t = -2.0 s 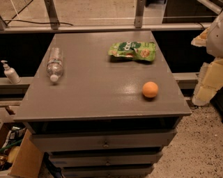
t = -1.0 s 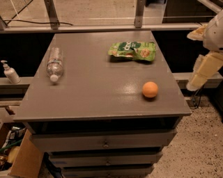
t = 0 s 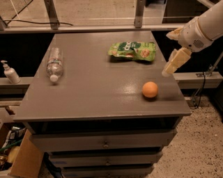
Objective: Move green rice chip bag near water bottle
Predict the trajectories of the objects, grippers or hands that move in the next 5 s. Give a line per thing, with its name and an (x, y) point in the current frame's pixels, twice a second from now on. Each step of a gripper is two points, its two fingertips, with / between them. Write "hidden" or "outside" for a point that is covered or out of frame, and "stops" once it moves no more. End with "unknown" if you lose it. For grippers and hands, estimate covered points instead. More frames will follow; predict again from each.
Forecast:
green rice chip bag: (132, 51) (132, 51) (132, 51) (132, 51) (132, 51) (132, 51) (132, 51) (132, 51) (132, 51) (127, 47) (116, 45)
robot gripper: (164, 74)/(167, 35) (163, 75)/(167, 36) (155, 75)/(162, 38) (149, 70)/(160, 36) (144, 66)/(158, 36) (140, 62)/(155, 37) (135, 59)/(148, 39) (136, 57)/(145, 42) (137, 55)/(143, 44) (133, 50)/(138, 39) (124, 47)/(128, 35)

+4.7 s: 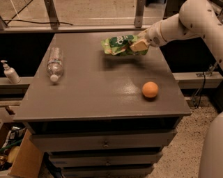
green rice chip bag: (125, 45) (111, 44) (100, 48) (91, 53) (88, 57) (87, 59) (88, 60) (89, 60) (90, 60) stops
robot gripper: (131, 48)/(136, 37) (120, 47)/(124, 34) (109, 49)/(113, 35) (101, 53)/(103, 38) (97, 56)/(99, 42) (96, 59)/(98, 45) (97, 62)/(99, 47) (98, 63)/(100, 48) (99, 69)/(102, 47) (100, 75)/(103, 45) (100, 74)/(103, 42)

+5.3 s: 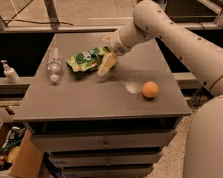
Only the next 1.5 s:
robot gripper: (100, 74)/(103, 39) (110, 68)/(118, 35) (126, 64)/(138, 34) (136, 62)/(151, 33)

